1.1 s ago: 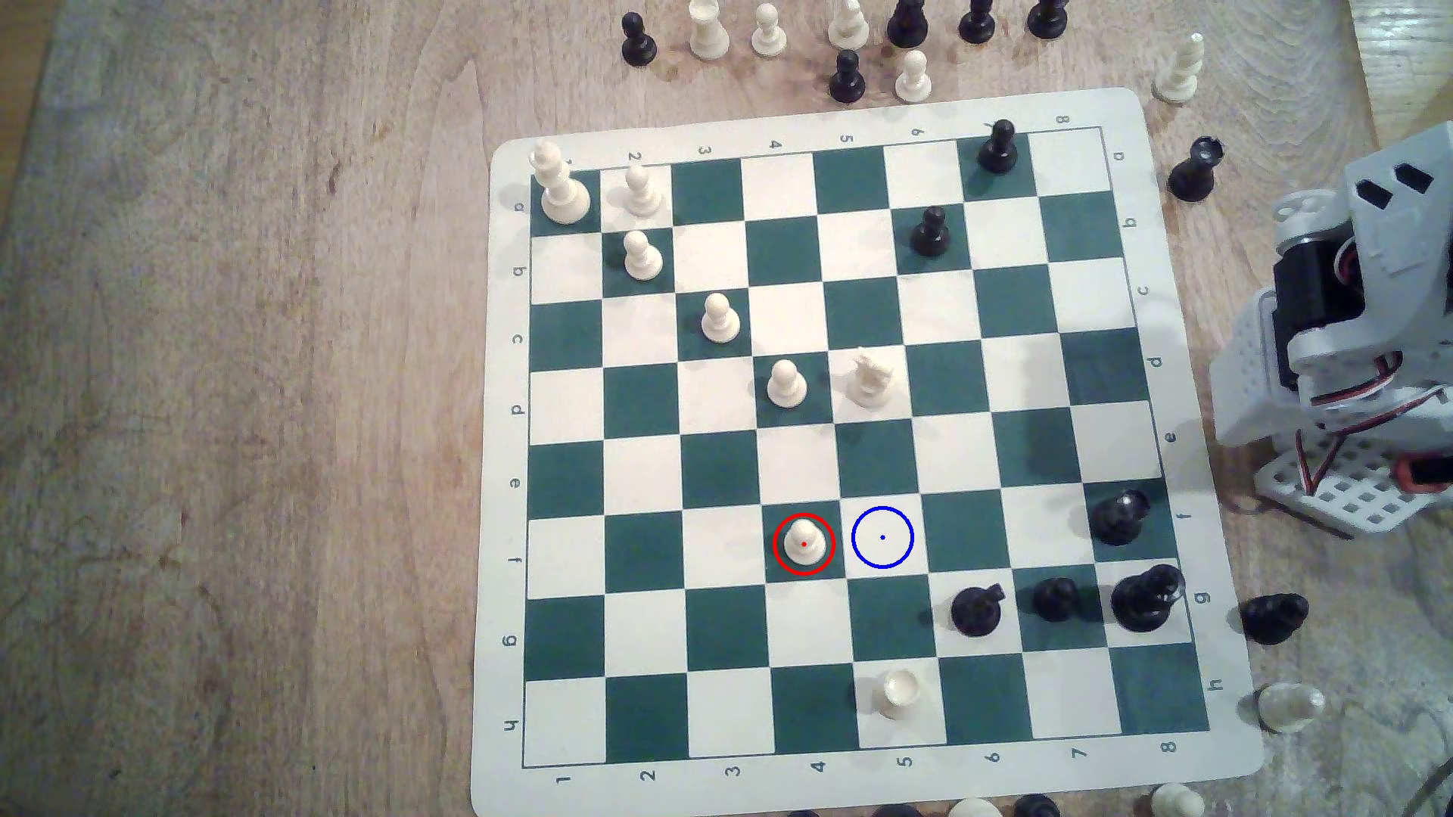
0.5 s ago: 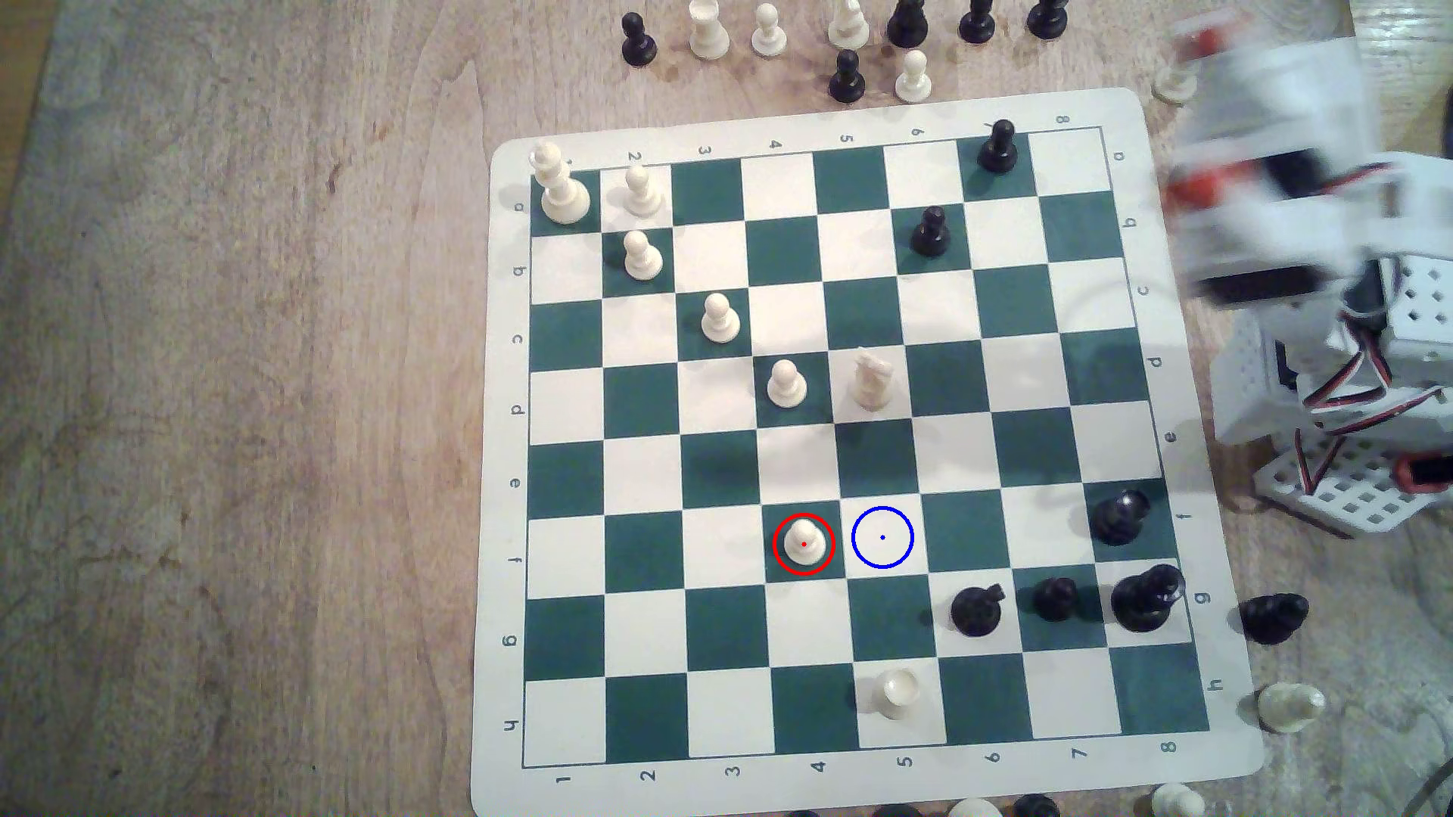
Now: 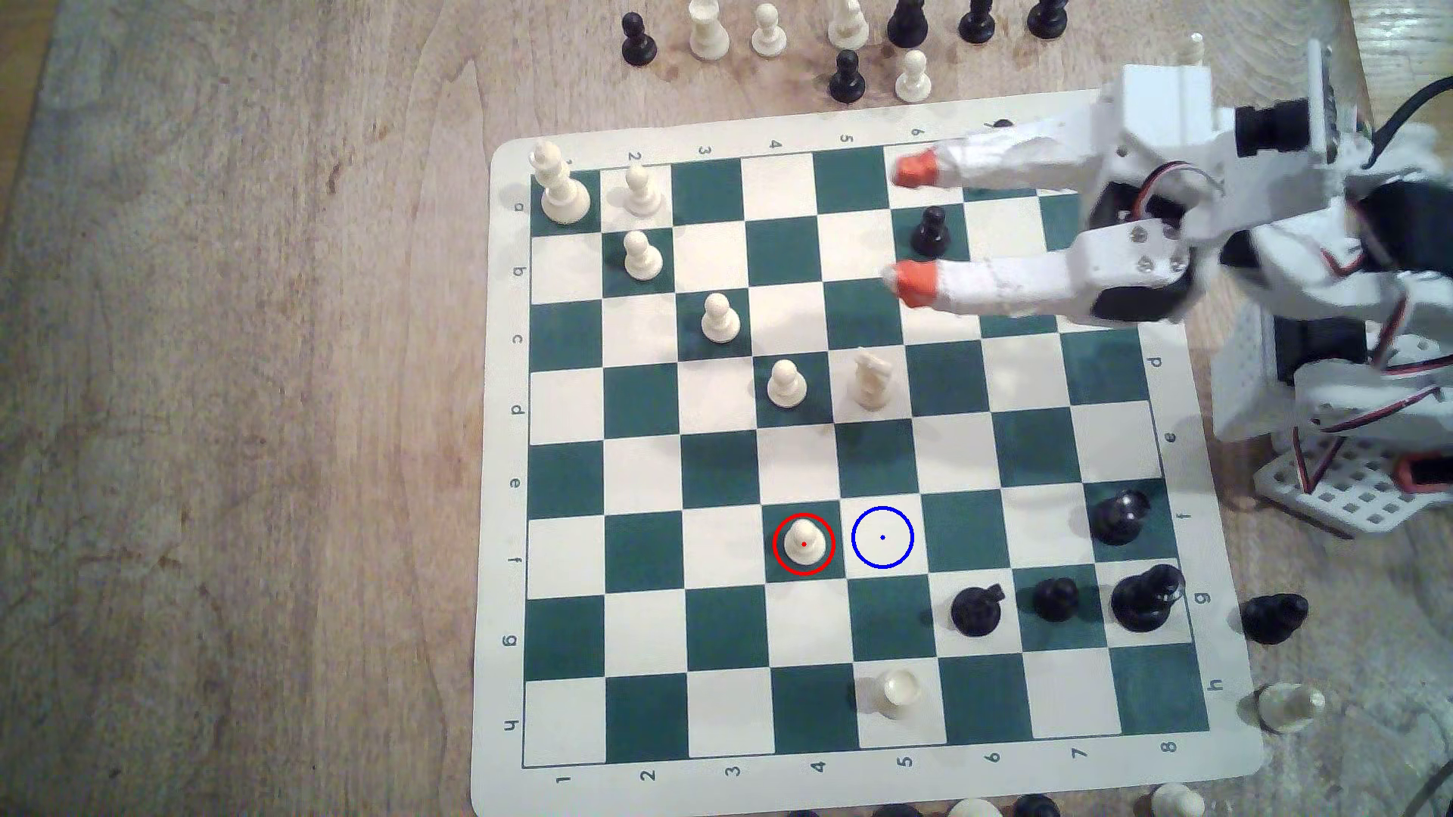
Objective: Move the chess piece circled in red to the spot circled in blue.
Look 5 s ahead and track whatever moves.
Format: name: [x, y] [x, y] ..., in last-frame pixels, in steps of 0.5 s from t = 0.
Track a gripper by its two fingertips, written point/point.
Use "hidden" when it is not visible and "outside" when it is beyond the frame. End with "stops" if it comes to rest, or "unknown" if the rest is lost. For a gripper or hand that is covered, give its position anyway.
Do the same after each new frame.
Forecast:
white pawn: [804, 542] [804, 542] [804, 542] [804, 542] [804, 542] [804, 542] [804, 542] [804, 542] [803, 544] [802, 546] [869, 536]
gripper: [895, 210]/[896, 230] [842, 313]/[875, 324] [816, 433]/[878, 432] [828, 518]/[871, 508] [810, 534]/[847, 525] [792, 533]/[825, 526] [782, 553]/[815, 544] [791, 552]/[823, 543] [800, 554]/[815, 550] [780, 560]/[792, 557] [840, 554]/[852, 550]

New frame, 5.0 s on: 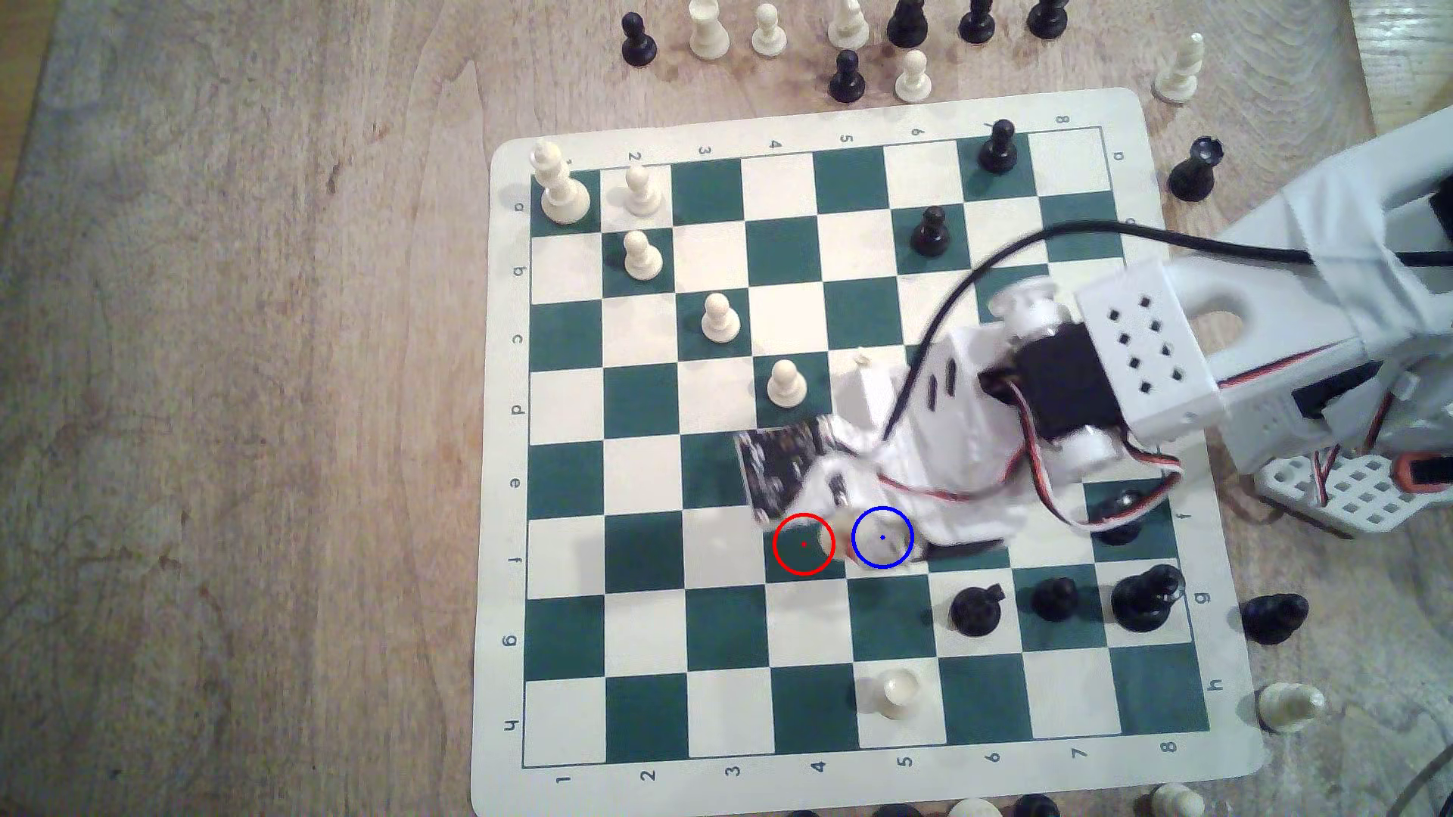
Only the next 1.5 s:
gripper: [840, 554]/[852, 550] [867, 559]/[878, 555] [875, 561]/[886, 557] [884, 557]/[895, 553]

